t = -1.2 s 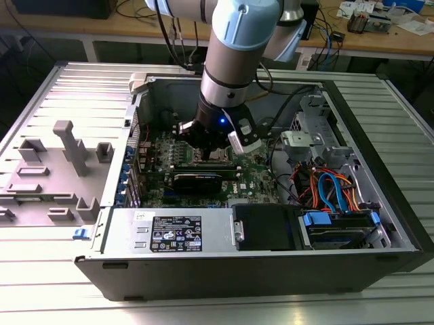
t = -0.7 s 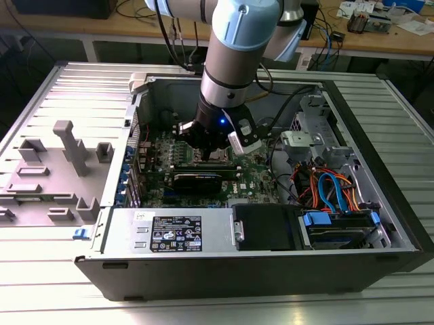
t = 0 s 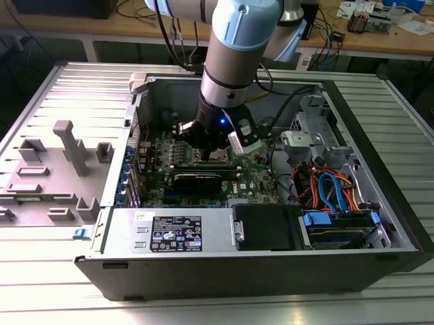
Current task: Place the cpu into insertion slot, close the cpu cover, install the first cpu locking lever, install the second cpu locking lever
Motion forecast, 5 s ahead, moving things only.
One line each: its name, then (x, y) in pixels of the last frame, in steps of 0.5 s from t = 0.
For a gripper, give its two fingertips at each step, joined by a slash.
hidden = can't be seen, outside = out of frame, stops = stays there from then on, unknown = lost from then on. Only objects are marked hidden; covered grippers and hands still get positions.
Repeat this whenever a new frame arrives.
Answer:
gripper: (206, 156)/(205, 156) (206, 156)/(205, 156) (204, 157)/(204, 157) (203, 158)/(203, 158) (202, 157)/(202, 157) (197, 158)/(197, 158) (197, 158)/(197, 158) (195, 160)/(194, 160) stops

